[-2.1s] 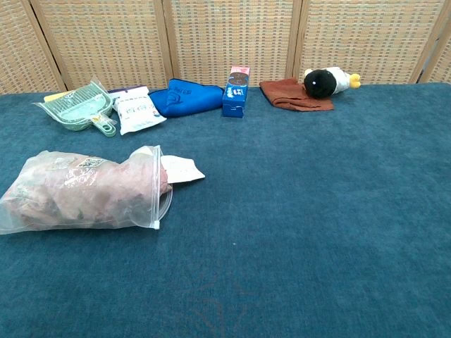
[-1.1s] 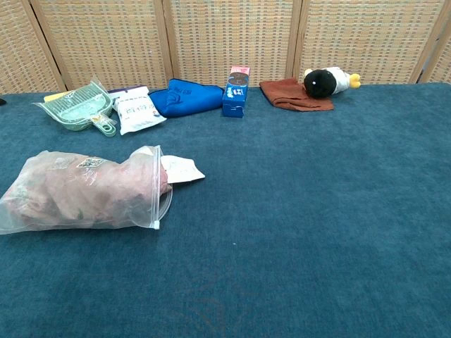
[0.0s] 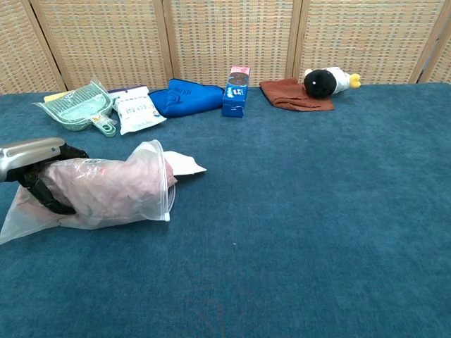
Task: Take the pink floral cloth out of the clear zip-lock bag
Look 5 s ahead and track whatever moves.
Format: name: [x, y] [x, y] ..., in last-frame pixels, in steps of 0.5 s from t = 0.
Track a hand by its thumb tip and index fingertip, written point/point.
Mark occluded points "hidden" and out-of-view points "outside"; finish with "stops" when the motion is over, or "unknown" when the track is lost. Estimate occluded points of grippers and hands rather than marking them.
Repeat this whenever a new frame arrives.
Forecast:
clear zip-lock bag: [94, 191] [120, 126] [204, 74] [299, 54] [331, 70] [339, 68] [344, 63] [349, 60] [345, 56] [338, 49] [287, 94]
pink floral cloth: [97, 188] [120, 123] [203, 73] [297, 51] [328, 68] [335, 66] [339, 61] [343, 59] [339, 54] [333, 48] [280, 95]
left robot hand: [75, 212]/[93, 165] [107, 159]/[112, 106] [186, 115]/[182, 54] [270, 99]/[259, 39] [294, 115]/[287, 56] [302, 114]/[293, 54] [308, 110]/[297, 50] [313, 108]/[301, 47] [308, 104]/[297, 42] [299, 97]/[290, 35] [227, 134]/[240, 68]
right robot hand: outside outside outside outside outside outside [396, 20]/[402, 0] [382, 31]/[385, 3] [375, 26]/[373, 3] [371, 15]/[365, 0] [347, 68]/[335, 46]

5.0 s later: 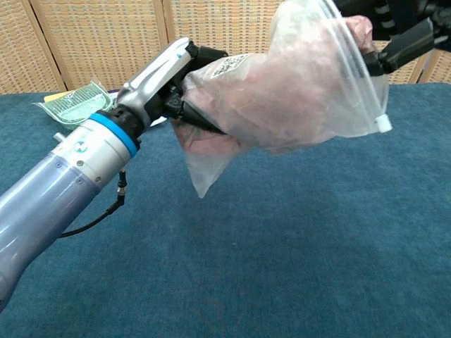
clear zip-lock bag: [287, 94] [265, 170] [309, 211] [311, 213] [310, 212] [309, 209] [308, 211] [309, 213] [313, 218] [314, 218] [314, 212]
pink floral cloth: [280, 95] [261, 170] [302, 208] [306, 211] [303, 210] [301, 209] [300, 211] [301, 214] [303, 219] [304, 219] [304, 214]
left robot hand: [227, 134]/[240, 68] [185, 168]/[189, 72] [154, 175]/[175, 92] [185, 194]/[218, 149] [216, 199]/[240, 171] [225, 204]/[245, 182] [227, 203]/[246, 183] [229, 205]/[250, 185] [233, 208]/[256, 191] [233, 208]/[256, 191] [231, 202]/[253, 186]
right robot hand: [347, 68]/[335, 46] [321, 146]/[310, 125] [376, 176]/[362, 156] [381, 182]/[364, 159] [373, 182]/[358, 158] [363, 180]/[349, 156] [360, 182]/[347, 157] [359, 185]/[346, 159] [359, 189]/[345, 162] [359, 187]/[344, 161] [362, 183]/[347, 156]

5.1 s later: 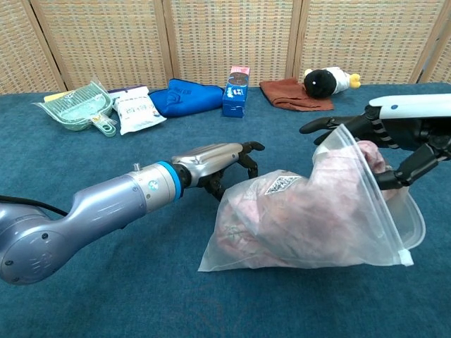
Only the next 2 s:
clear zip-lock bag: [314, 211] [266, 149] [99, 141] [52, 157] [48, 156]
pink floral cloth: [304, 213] [282, 145] [282, 143] [310, 165] [316, 184]
left robot hand: [231, 201]/[252, 185] [177, 143]/[182, 135] [25, 103]/[30, 96] outside outside
right robot hand: [363, 182]/[348, 155] [360, 115]/[342, 87] [373, 89]/[359, 70] [385, 96]/[356, 77] outside

